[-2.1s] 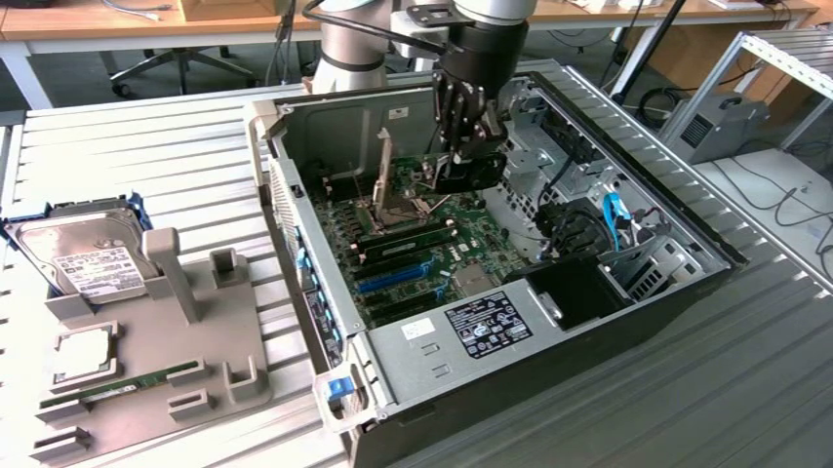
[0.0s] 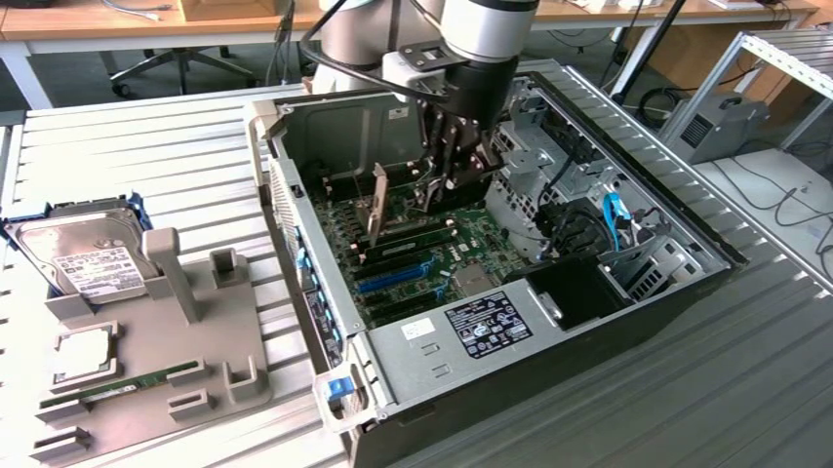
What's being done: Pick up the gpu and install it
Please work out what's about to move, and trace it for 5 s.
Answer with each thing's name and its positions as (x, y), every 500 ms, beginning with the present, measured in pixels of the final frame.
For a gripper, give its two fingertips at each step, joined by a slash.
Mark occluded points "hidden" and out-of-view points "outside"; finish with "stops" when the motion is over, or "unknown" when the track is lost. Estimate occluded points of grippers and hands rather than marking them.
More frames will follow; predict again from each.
gripper: (438, 186)/(445, 195) (437, 188)/(444, 197) (436, 188)/(443, 197) (436, 189)/(443, 198) (435, 190)/(442, 199) (433, 192)/(440, 201) (433, 193)/(439, 202) (433, 195)/(439, 204) (434, 198)/(441, 208) stops

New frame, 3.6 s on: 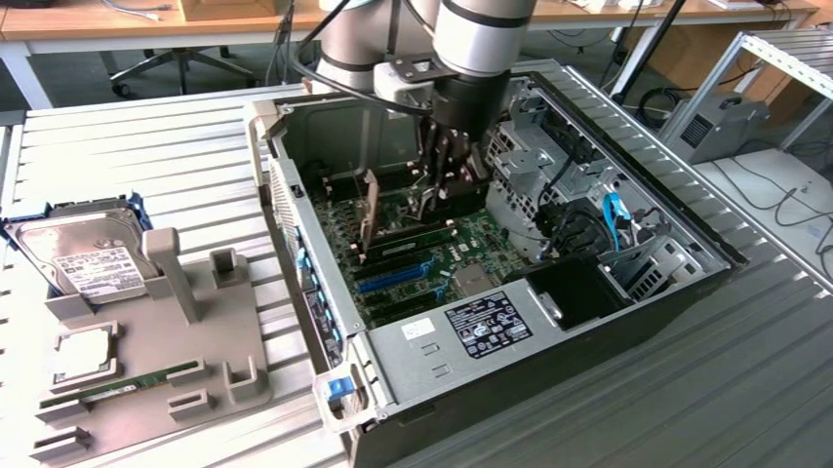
black graphics card: (429, 208) (430, 212) (431, 215) (431, 218) (432, 220) (433, 222) (434, 224) (434, 226) stops
gripper: (433, 195)/(439, 204) (435, 199)/(441, 208) (435, 201)/(441, 210) (436, 204)/(443, 214) (437, 206)/(443, 215) (437, 207)/(444, 217) (438, 209)/(444, 219) stops

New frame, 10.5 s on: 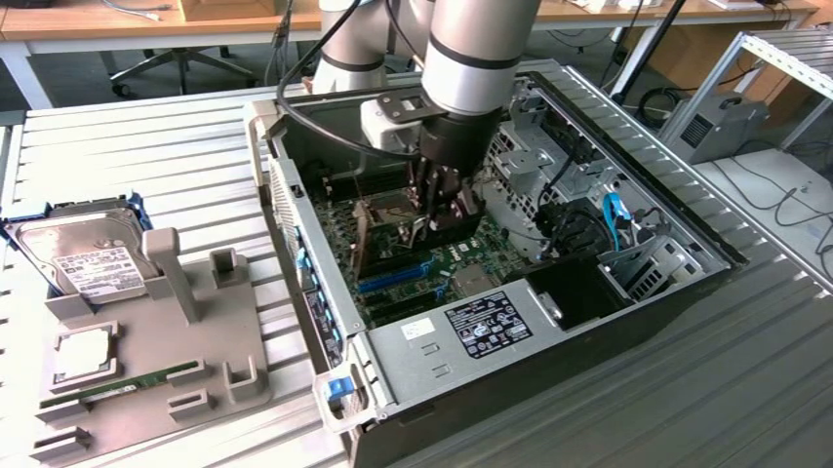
black graphics card: (419, 239) (416, 240) (412, 241) (408, 242) (404, 245) (401, 247) (398, 249) (395, 252) stops
gripper: (425, 224)/(431, 234) (421, 225)/(427, 235) (417, 227)/(423, 237) (413, 229)/(419, 239) (409, 232)/(415, 242) (405, 235)/(411, 245) (402, 238)/(408, 248) (400, 242)/(405, 253) stops

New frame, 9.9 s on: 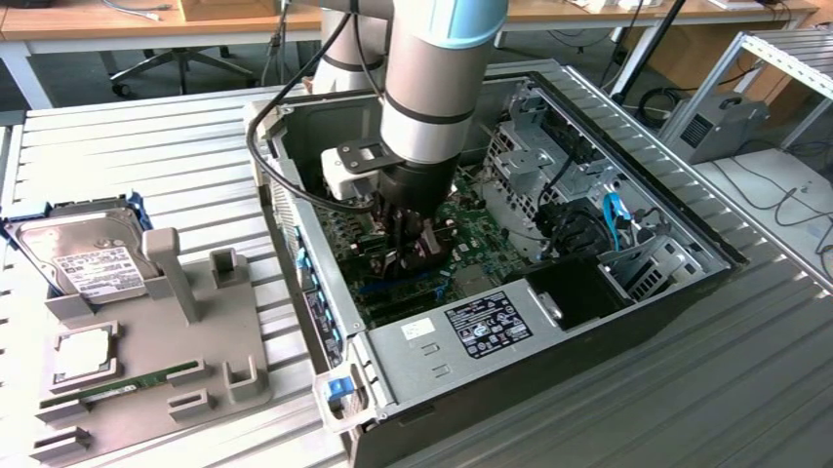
gripper: (394, 252)/(404, 270) (394, 246)/(405, 265) (396, 236)/(406, 256) (397, 229)/(407, 248) (407, 233)/(409, 236) (415, 231)/(415, 231) (415, 230)/(415, 231) (415, 230)/(415, 231) (408, 233)/(408, 233) (396, 238)/(396, 238) (390, 242)/(390, 242)

